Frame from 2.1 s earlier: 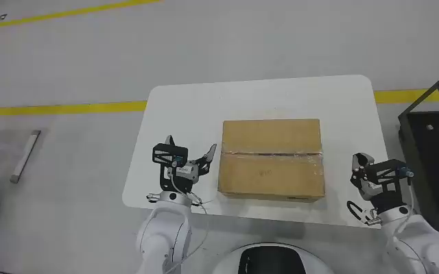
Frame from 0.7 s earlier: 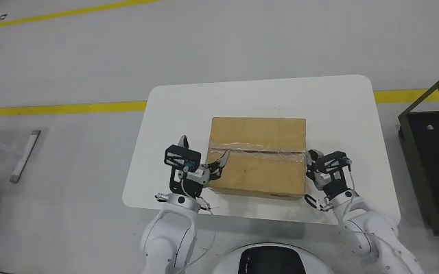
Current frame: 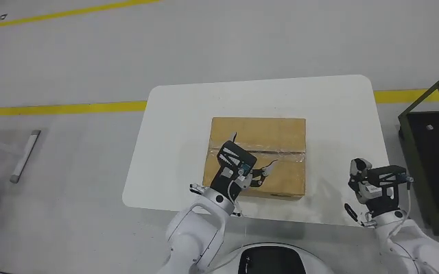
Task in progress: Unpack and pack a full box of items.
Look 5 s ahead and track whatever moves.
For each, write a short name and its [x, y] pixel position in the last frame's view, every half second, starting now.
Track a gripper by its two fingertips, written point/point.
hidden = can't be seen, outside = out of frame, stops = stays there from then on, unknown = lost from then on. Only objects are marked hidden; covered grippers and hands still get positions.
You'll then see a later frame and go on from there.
clear packing tape strip: [257, 151] [257, 151] [255, 150] [253, 150] [250, 149] [232, 142] [199, 132] [175, 134] [170, 135] [175, 136] [187, 139]
robot's left gripper: [230, 133]/[278, 164] [253, 137]/[299, 172] [263, 139]/[293, 176] [273, 141]/[290, 169] [281, 148]/[284, 152] [257, 128]/[257, 129] [181, 125]/[182, 125] [145, 126]/[146, 126] [124, 128]/[140, 129] [91, 135]/[144, 134] [75, 131]/[135, 129]
robot's right gripper: [351, 160]/[351, 160] [353, 160]/[354, 160] [356, 161]/[356, 161] [358, 162]/[358, 162] [354, 161]/[355, 161] [351, 157]/[352, 157] [336, 145]/[336, 145] [311, 149]/[311, 149] [295, 157]/[295, 157] [294, 156]/[295, 156] [296, 153]/[296, 153]

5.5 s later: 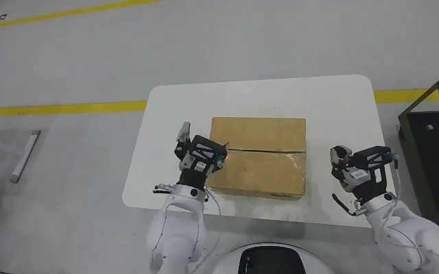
cardboard box: [255, 158] [255, 158] [255, 158] [255, 158] [258, 157] [261, 157] [263, 156] [263, 154] stops
clear packing tape strip: [200, 142] [202, 142] [202, 142] [202, 142] [203, 145] [204, 147] [205, 149] [205, 149] [205, 149] hidden hidden
robot's left gripper: [180, 123]/[228, 145] [247, 131]/[277, 165] [245, 125]/[265, 159] [246, 116]/[266, 144] [264, 135]/[265, 135] [266, 124]/[274, 135] [265, 80]/[284, 116] [268, 80]/[280, 116] [262, 78]/[284, 113] [216, 102]/[256, 132] [179, 126]/[227, 145]
robot's right gripper: [329, 149]/[330, 149] [358, 161]/[359, 161] [361, 161]/[361, 161] [360, 159]/[361, 159] [361, 158]/[362, 158] [362, 159]/[362, 159] [368, 160]/[369, 160] [371, 160]/[371, 160] [364, 158]/[365, 158] [333, 167]/[333, 167] [326, 168]/[326, 168]

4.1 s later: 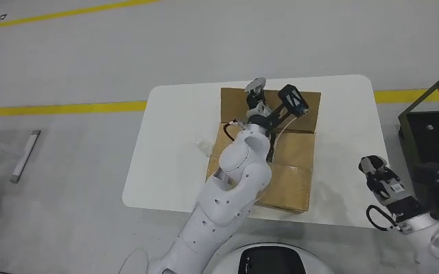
robot's left gripper: [254, 77]/[281, 112] [205, 109]/[248, 136] [179, 127]/[227, 145] [179, 127]/[227, 145] [179, 127]/[227, 145] [179, 127]/[227, 145] [179, 127]/[227, 145] [179, 127]/[227, 145] [180, 127]/[229, 146] [200, 123]/[245, 150] [218, 126]/[255, 160]
robot's right gripper: [361, 157]/[361, 157] [330, 168]/[331, 168] [323, 168]/[324, 167] [308, 174]/[315, 167] [302, 175]/[310, 167] [298, 172]/[302, 168] [299, 181]/[304, 174] [298, 179]/[298, 179] [308, 162]/[308, 162] [304, 175]/[304, 174] [307, 175]/[307, 175]

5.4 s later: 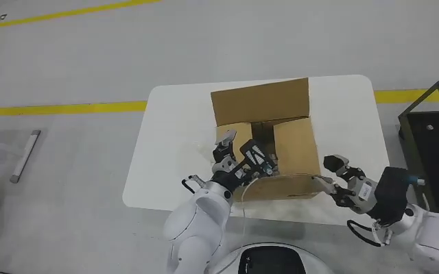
cardboard box: [265, 144] [265, 144] [265, 150] [266, 157] [266, 157] [264, 158] [260, 161] [256, 163] stops
adjustable wrench: [270, 173] [270, 173] [270, 173] [270, 173] [270, 173] [268, 174] [264, 175] [261, 177] stops
small white spray bottle: [278, 173] [278, 173] [278, 173] [278, 173] [278, 173] [276, 174] [272, 176] [268, 178] stops
robot's left gripper: [225, 129]/[259, 167] [234, 137]/[266, 179] [227, 133]/[264, 173] [226, 132]/[266, 170] [226, 132]/[265, 170] [233, 137]/[269, 174] [230, 143]/[259, 174] [221, 143]/[238, 163] [229, 147]/[229, 148] [201, 122]/[231, 147] [164, 106]/[196, 135]
robot's right gripper: [310, 182]/[326, 157] [337, 152]/[338, 150] [302, 187]/[302, 186] [296, 208]/[296, 207] [330, 167]/[330, 166] [316, 177]/[316, 176] [310, 181]/[310, 181] [314, 176]/[315, 175] [314, 169]/[314, 169] [295, 166]/[295, 166] [291, 167]/[292, 167]

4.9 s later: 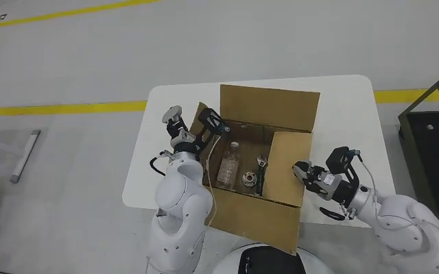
cardboard box: [254, 164] [252, 164] [252, 164] [252, 164] [251, 162] [248, 158] [245, 155] stops
adjustable wrench: [261, 176] [261, 176] [261, 176] [261, 176] [261, 176] hidden hidden hidden hidden hidden [252, 171]
small white spray bottle: [268, 179] [268, 179] [268, 179] [268, 179] [268, 179] hidden hidden hidden hidden hidden [260, 171]
robot's left gripper: [169, 107]/[201, 135] [156, 114]/[185, 141] [156, 119]/[184, 146] [173, 111]/[210, 139] [219, 125]/[252, 160] [237, 143]/[271, 180] [240, 153]/[273, 190] [254, 147]/[298, 170] [253, 149]/[292, 156] [249, 150]/[285, 148] [245, 155]/[278, 149]
robot's right gripper: [291, 167]/[291, 167] [291, 169]/[292, 168] [294, 165]/[294, 165] [333, 154]/[333, 154] [305, 150]/[305, 150] [292, 137]/[293, 137] [307, 141]/[307, 141] [335, 157]/[335, 157] [334, 160]/[334, 159] [331, 161]/[331, 161] [326, 167]/[327, 167]

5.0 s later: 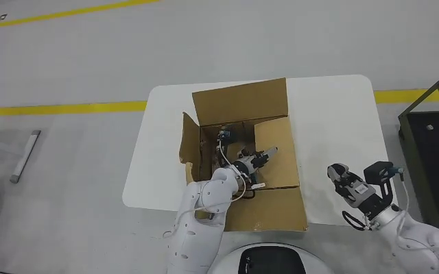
cardboard box: [245, 155] [245, 155] [245, 155] [249, 155] [250, 155] [250, 155] [250, 155] [250, 155] [250, 155] [274, 149] [285, 147]
clear plastic bottle: [220, 169] [220, 169] [220, 169] [220, 169] [220, 169] [220, 169] [220, 169] [219, 169] [219, 169] [238, 161] [246, 158]
adjustable wrench: [252, 171] [252, 171] [252, 171] [252, 171] [252, 171] [252, 171] [252, 171] [252, 171] [252, 171] [270, 165] [279, 162]
small white spray bottle: [260, 171] [260, 171] [260, 171] [260, 171] [260, 171] [260, 171] [259, 171] [259, 171] [259, 171] [278, 166] [289, 164]
robot's left gripper: [245, 155]/[278, 149] [259, 162]/[285, 146] [280, 149]/[309, 132] [309, 155]/[351, 151] [307, 154]/[351, 153] [301, 153]/[343, 151] [301, 154]/[344, 153] [300, 153]/[343, 152] [299, 153]/[342, 151] [274, 138]/[313, 132] [234, 120]/[271, 111]
robot's right gripper: [326, 167]/[327, 167] [324, 169]/[325, 168] [335, 168]/[364, 161] [369, 165]/[400, 167] [364, 165]/[381, 167] [343, 162]/[345, 162] [331, 167]/[334, 167] [335, 166]/[340, 166] [329, 163]/[329, 163] [360, 162]/[360, 162] [373, 165]/[373, 165]

